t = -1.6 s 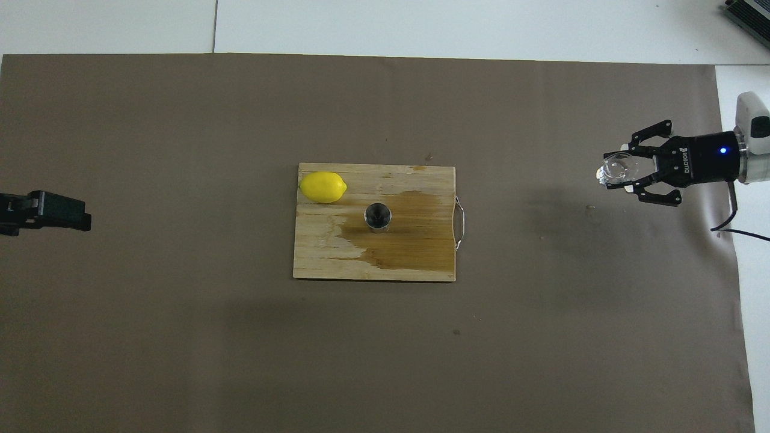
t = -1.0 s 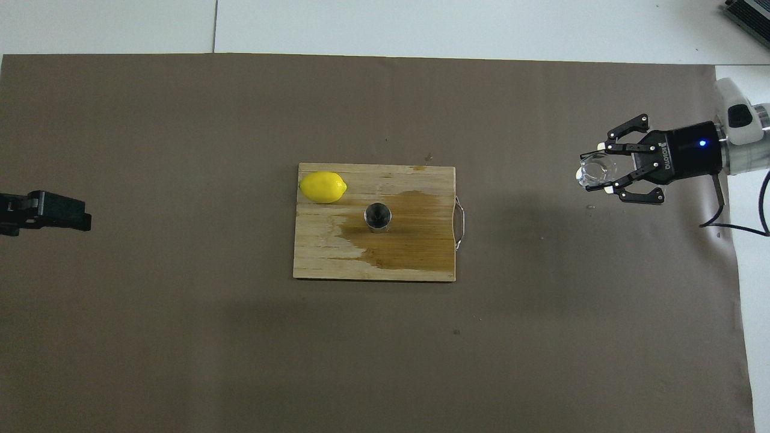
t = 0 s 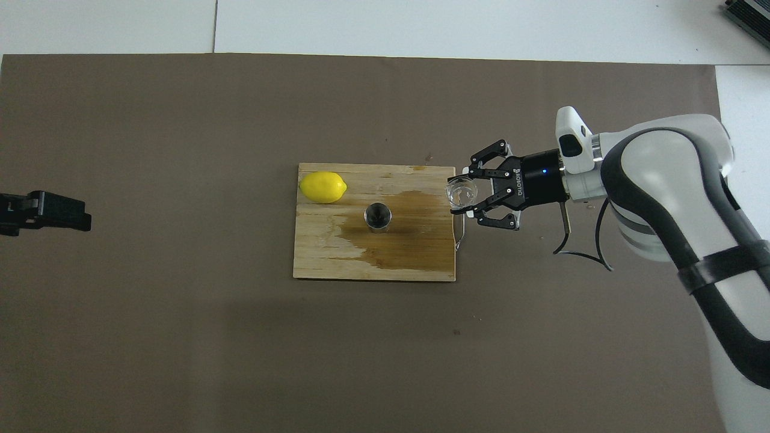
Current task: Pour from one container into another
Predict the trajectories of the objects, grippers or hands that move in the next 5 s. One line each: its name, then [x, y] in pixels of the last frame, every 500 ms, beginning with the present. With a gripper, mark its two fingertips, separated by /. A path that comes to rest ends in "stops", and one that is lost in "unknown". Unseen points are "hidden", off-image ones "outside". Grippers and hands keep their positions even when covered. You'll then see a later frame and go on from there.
small clear glass: [462, 192] [431, 205] [407, 215] [406, 216] [405, 218] [407, 217] [402, 213] [398, 211] [392, 209] stops
robot's right gripper: [451, 183]/[454, 209] [420, 191]/[422, 217] [396, 207]/[399, 233] [396, 206]/[399, 232] [398, 210]/[400, 235] [403, 206]/[404, 231] [394, 202]/[394, 227] [394, 200]/[394, 225] [389, 199]/[387, 223] [391, 202]/[390, 226] [391, 205]/[389, 229]

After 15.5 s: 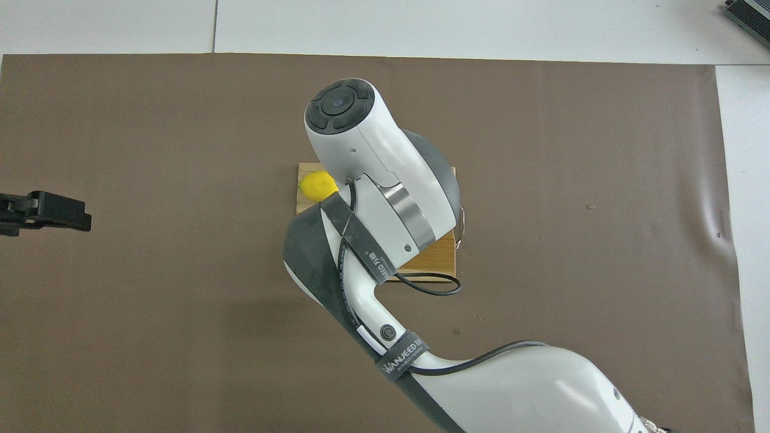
small clear glass: hidden hidden hidden hidden hidden hidden hidden [431, 174] [498, 157] [573, 165] [621, 193]
robot's right gripper: [398, 216]/[395, 241] [395, 214]/[394, 239] [391, 210]/[390, 235] [390, 208]/[389, 233] [384, 206]/[382, 231] [383, 193]/[381, 217] [390, 182]/[388, 207] [429, 165]/[428, 192] [492, 150]/[493, 175] [561, 159]/[567, 184] [611, 186]/[618, 210]

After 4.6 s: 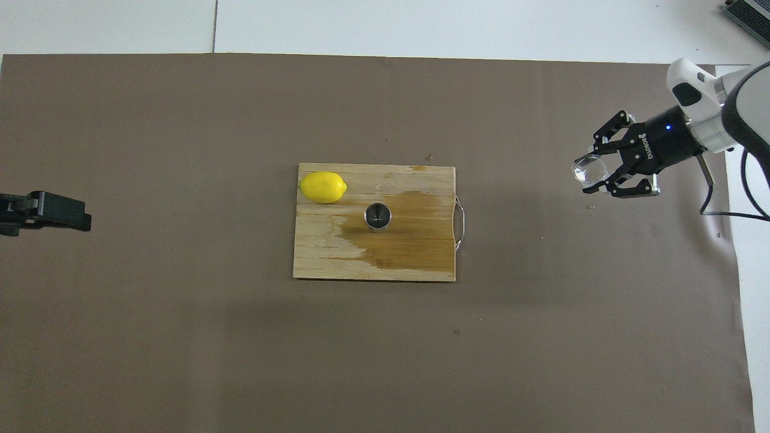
small clear glass: [590, 170] [627, 198] [614, 210] [606, 218] [600, 224] stops
robot's right gripper: [578, 165]/[585, 189] [613, 190]/[620, 214] [598, 200]/[605, 222] [592, 212]/[599, 234] [589, 214]/[596, 238] [588, 215]/[596, 240] [592, 205]/[604, 246] [620, 181]/[633, 227] [630, 160]/[629, 201] [663, 142]/[628, 164] [709, 139]/[653, 139]

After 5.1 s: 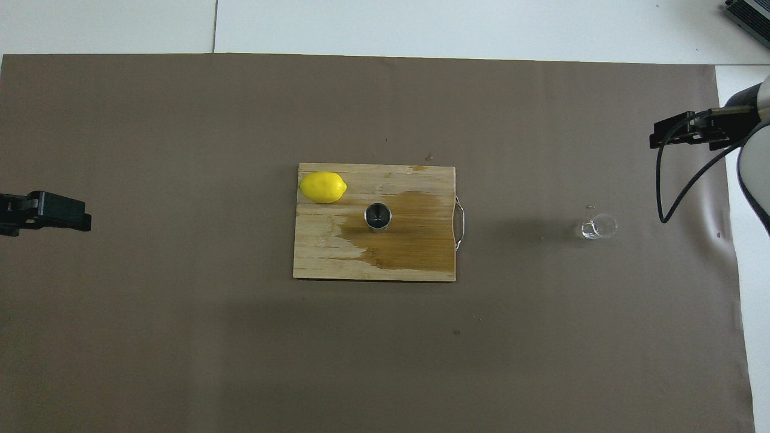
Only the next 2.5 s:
robot's right gripper: [712, 143]/[655, 141] outside/[712, 159] outside/[725, 190] outside/[725, 205] outside/[713, 211] outside/[714, 210]

